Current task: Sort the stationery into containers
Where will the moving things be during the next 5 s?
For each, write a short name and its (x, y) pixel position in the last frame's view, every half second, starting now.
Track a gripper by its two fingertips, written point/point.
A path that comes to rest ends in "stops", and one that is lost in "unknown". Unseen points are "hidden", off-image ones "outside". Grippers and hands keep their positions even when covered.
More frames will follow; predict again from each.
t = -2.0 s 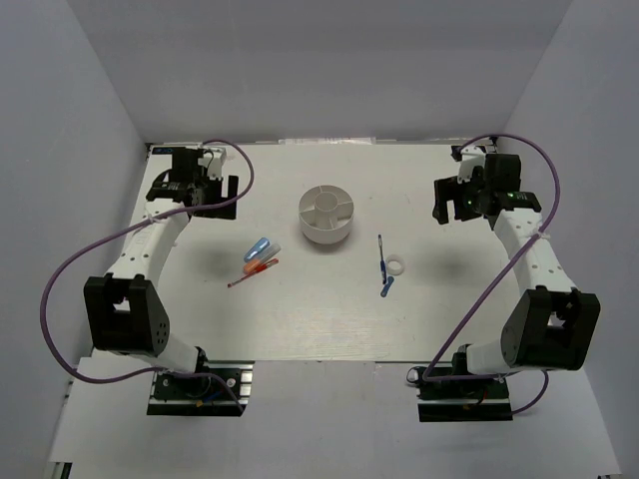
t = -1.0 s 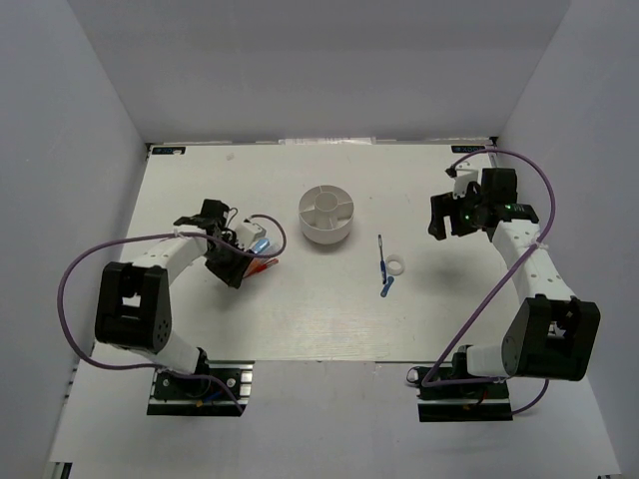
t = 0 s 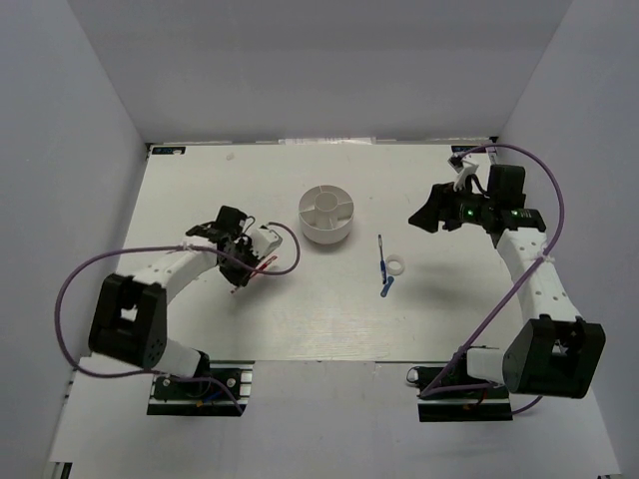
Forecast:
red pen: (255, 274) (287, 220) (307, 213) (308, 213) (312, 195) (335, 165) (341, 163) (340, 172) (334, 186) (332, 198) (332, 198)
robot's left gripper: (245, 282)/(245, 282) (286, 235)/(286, 235) (304, 227)/(304, 227) (305, 227)/(305, 227) (295, 225)/(307, 230) (268, 192)/(286, 194) (264, 202)/(284, 202) (265, 205)/(284, 205) (265, 207)/(284, 207) (264, 208)/(284, 209) (260, 204)/(281, 208)
robot's right gripper: (410, 219)/(426, 214) (374, 179)/(383, 173) (330, 181)/(334, 182) (311, 189)/(312, 190) (312, 177)/(313, 177) (342, 141)/(344, 140) (339, 157)/(341, 155) (341, 157)/(343, 155) (333, 171)/(335, 170) (333, 184)/(340, 179) (381, 219)/(381, 219)

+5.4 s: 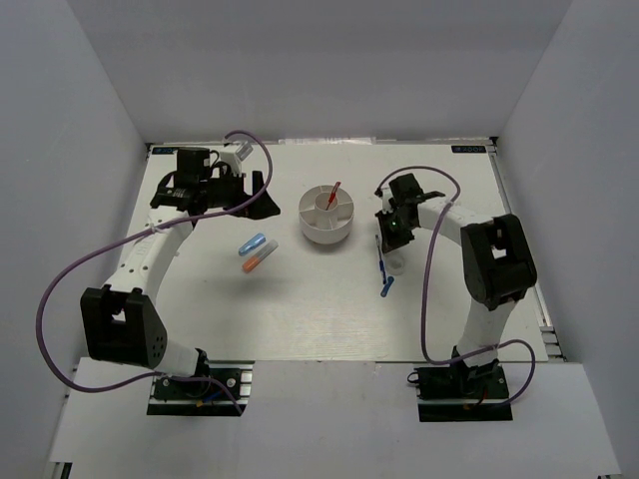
blue pen: (380, 259) (375, 260) (376, 260) (380, 260) (377, 234) (373, 220) (363, 233) (362, 233) (362, 233) (363, 230) (363, 227)
robot's left gripper: (257, 205)/(279, 210) (257, 209)/(278, 214) (256, 210)/(278, 215) (255, 211)/(277, 217) (265, 195)/(279, 221) (347, 234)/(338, 258) (373, 248)/(369, 257) (373, 250)/(366, 259) (378, 243)/(370, 252) (373, 246)/(373, 246) (371, 253)/(371, 253)
robot's right gripper: (384, 250)/(385, 250) (376, 239)/(386, 239) (370, 239)/(377, 239) (377, 240)/(377, 240) (373, 211)/(373, 211) (361, 191)/(361, 191) (352, 206)/(352, 206) (353, 204)/(353, 204) (353, 205)/(353, 205) (353, 203)/(353, 203) (364, 181)/(386, 190)

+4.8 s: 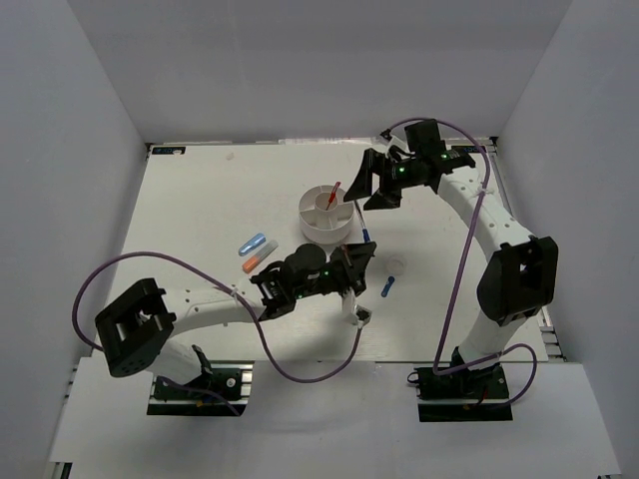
blue pen: (363, 227) hidden hidden (328, 176) (323, 180) (322, 195) (318, 202) stops
robot's left gripper: (375, 246)/(375, 246) (371, 173)/(371, 173) (324, 141)/(324, 141) (329, 152)/(329, 152) (328, 158)/(328, 158) (319, 181)/(331, 187) (263, 163)/(272, 168) (249, 271)/(257, 275) (247, 263)/(258, 268) (247, 254)/(254, 264) (250, 249)/(256, 260)
robot's right gripper: (345, 198)/(364, 207) (400, 143)/(424, 149) (403, 154)/(423, 156) (403, 168)/(421, 171) (402, 178)/(418, 179) (403, 178)/(418, 179) (410, 191)/(419, 187) (395, 216)/(405, 204) (389, 223)/(401, 205) (386, 226)/(398, 208) (385, 231)/(396, 213)

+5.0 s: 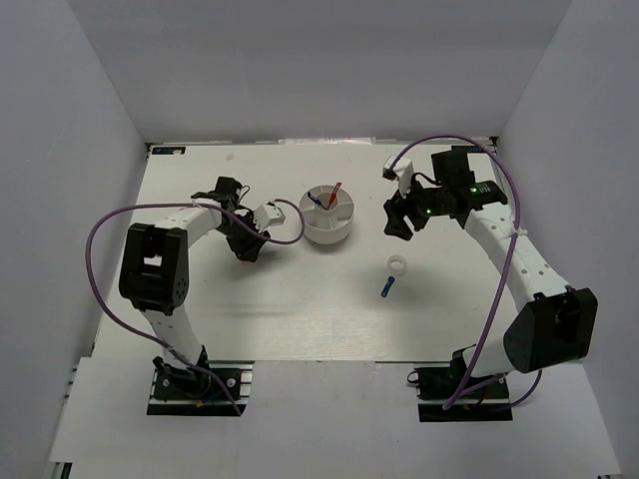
orange-capped highlighter: (261, 256) (262, 255) (271, 266) (285, 247) (290, 246) (295, 252) (302, 247) (311, 232) (307, 218) (306, 217) (304, 211)
robot's left gripper: (250, 249)/(256, 260) (250, 259)/(253, 267) (261, 270)/(264, 274) (278, 254)/(281, 256) (285, 253)/(287, 254) (289, 259)/(292, 261) (285, 236)/(296, 248) (285, 200)/(294, 213) (291, 201)/(295, 214) (295, 199)/(296, 207) (296, 205)/(296, 207)
robot's right gripper: (385, 231)/(396, 213) (383, 236)/(393, 218) (358, 248)/(363, 222) (318, 251)/(314, 230) (308, 249)/(303, 233) (304, 243)/(304, 241) (313, 242)/(312, 238) (318, 245)/(319, 240) (308, 237)/(309, 232) stops

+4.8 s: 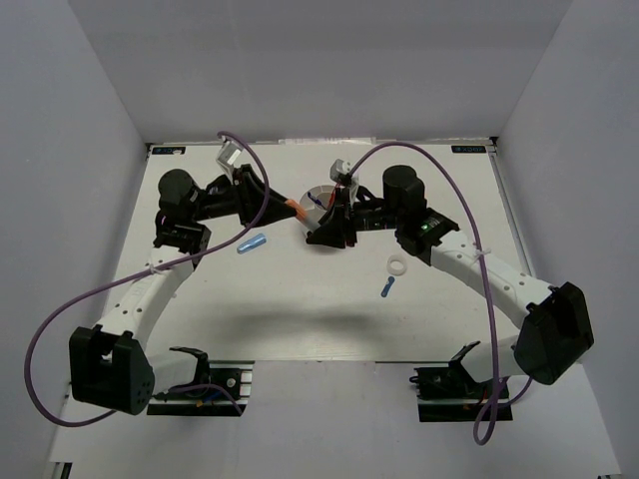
orange-capped highlighter: (304, 215) (305, 207) (288, 180) (282, 172) (291, 180) (301, 184) (305, 188) (309, 209) stops
robot's left gripper: (295, 204)/(296, 209) (296, 199)/(297, 201) (271, 144)/(275, 145) (274, 166)/(279, 166) (284, 168)/(289, 168) (295, 171)/(299, 172) (297, 175)/(303, 176) (287, 171)/(298, 173) (245, 222)/(251, 224) (237, 242)/(251, 246) (242, 238)/(255, 245)
robot's right gripper: (305, 238)/(306, 235) (301, 238)/(306, 220) (333, 197)/(348, 184) (362, 153)/(381, 140) (367, 153)/(385, 142) (367, 154)/(385, 143) (367, 157)/(385, 146) (367, 159)/(385, 148) (371, 173)/(387, 160) (372, 177)/(389, 165) (372, 178)/(389, 165)

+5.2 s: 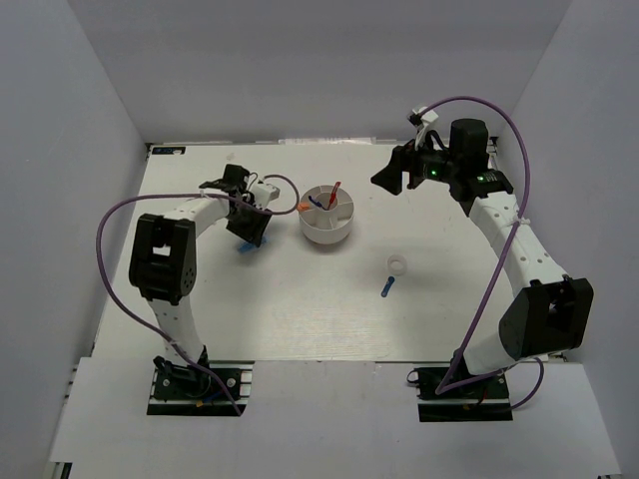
light blue translucent highlighter: (252, 243) (254, 235) (267, 212) (283, 202) (293, 205) (300, 205) (314, 198) (332, 195) (324, 208) (319, 215) (312, 222)
robot's left gripper: (246, 238)/(258, 245) (247, 243)/(254, 247) (268, 201)/(274, 205) (283, 203)/(289, 208) (290, 206)/(295, 213) (293, 207)/(298, 214) (278, 194)/(300, 211) (234, 179)/(259, 180) (239, 186)/(263, 186) stops
robot's right gripper: (372, 178)/(389, 165) (369, 181)/(382, 173) (349, 186)/(359, 183) (303, 187)/(314, 185) (298, 195)/(305, 195) (299, 197)/(301, 197) (318, 187)/(321, 187) (333, 185)/(335, 183) (320, 204)/(322, 202) (317, 207)/(319, 204) (325, 190)/(325, 190)

